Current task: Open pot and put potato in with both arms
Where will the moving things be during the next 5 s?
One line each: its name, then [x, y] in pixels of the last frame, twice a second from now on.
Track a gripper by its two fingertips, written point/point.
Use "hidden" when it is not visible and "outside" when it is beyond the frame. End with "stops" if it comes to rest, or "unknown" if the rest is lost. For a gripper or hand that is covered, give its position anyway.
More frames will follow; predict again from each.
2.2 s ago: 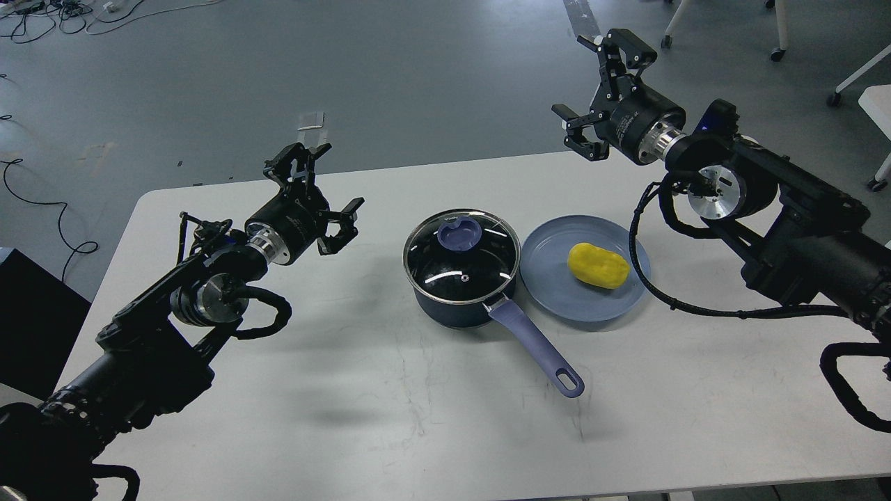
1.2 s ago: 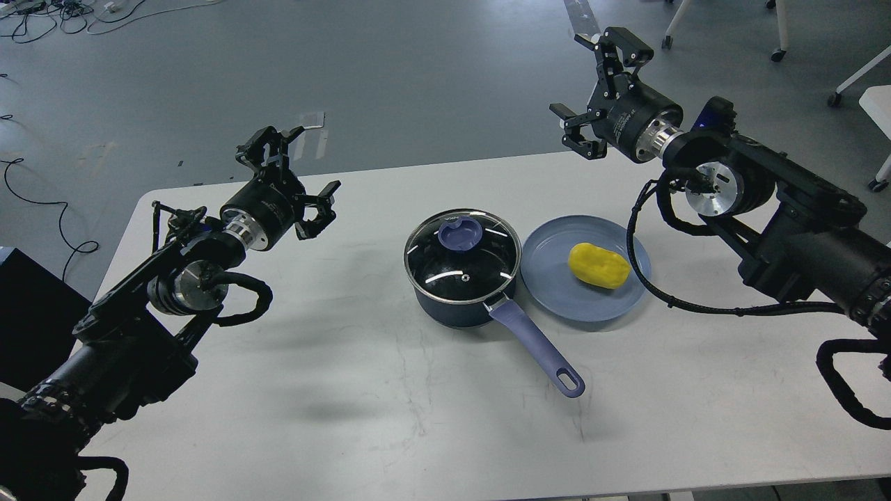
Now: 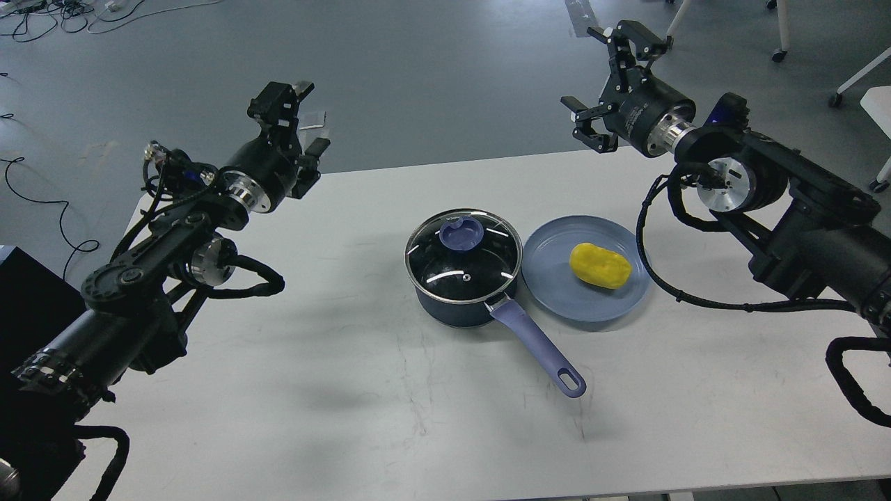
glass lid with blue knob: [462, 256] [462, 256] [462, 256] [462, 256] [462, 256] [462, 256] [462, 253] [456, 235] [439, 215] [394, 235] [351, 260]
robot's left gripper: [309, 64]/[321, 116] [450, 130]/[407, 114] [529, 203]/[494, 150] [526, 245]/[496, 194] [505, 249]/[473, 204] [495, 263]/[463, 220] [485, 249]/[463, 221] [477, 241]/[460, 218] [440, 205]/[422, 181] [329, 179]/[306, 161] [303, 247]/[280, 231]
robot's right gripper: [602, 23]/[572, 87] [687, 52]/[649, 111] [702, 52]/[662, 110] [710, 52]/[671, 111] [711, 52]/[672, 110] [712, 51]/[672, 109] [720, 50]/[680, 109] [721, 52]/[681, 110] [720, 52]/[680, 110] [720, 53]/[680, 111] [713, 55]/[674, 113]

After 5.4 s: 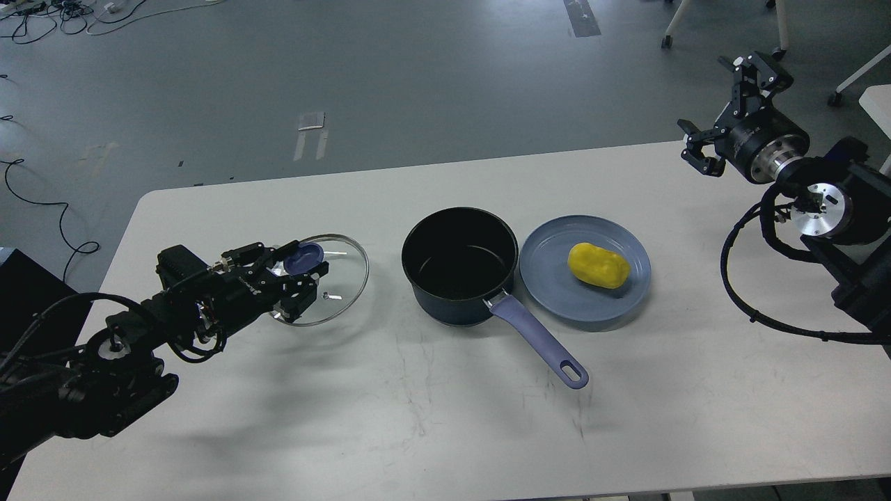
glass lid with blue knob: [316, 280] [326, 291] stops
yellow potato: [599, 266] [599, 266] [599, 266] [599, 266] [599, 266] [599, 266] [599, 266] [599, 266] [557, 245] [500, 219] [450, 238]
robot's left gripper: [335, 273]/[313, 256] [344, 284]/[316, 264] [346, 288]/[307, 262] [313, 71]/[286, 95] [304, 21]/[330, 87] [293, 22]/[327, 87] [275, 15]/[310, 81] [273, 16]/[309, 81] [274, 16]/[308, 81] [265, 9]/[300, 75] [259, 7]/[294, 74]
robot's right gripper: [719, 58]/[679, 116] [721, 58]/[681, 116] [721, 62]/[682, 119] [714, 25]/[682, 91] [628, 60]/[635, 113] [573, 171]/[611, 168] [596, 249]/[629, 221] [577, 267]/[596, 249] [577, 245]/[579, 243] [490, 193]/[492, 190] [440, 261]/[469, 223]

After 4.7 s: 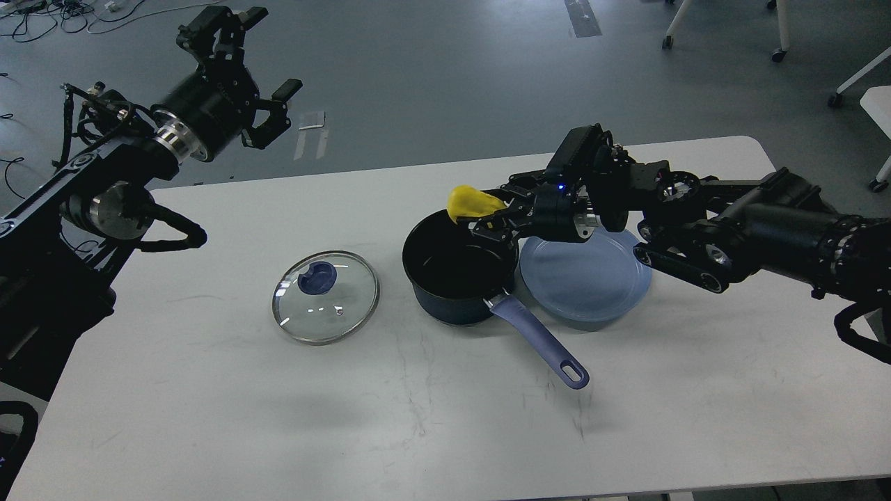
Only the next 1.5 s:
yellow potato: [476, 207] [439, 251] [465, 277] [477, 284]
robot's left gripper: [261, 8]/[296, 74] [257, 7]/[293, 73] [266, 34]/[301, 96] [274, 72]/[315, 128]
robot's right gripper: [455, 237]/[473, 213] [433, 235]/[467, 205] [502, 0]/[501, 66] [547, 30]/[529, 95]

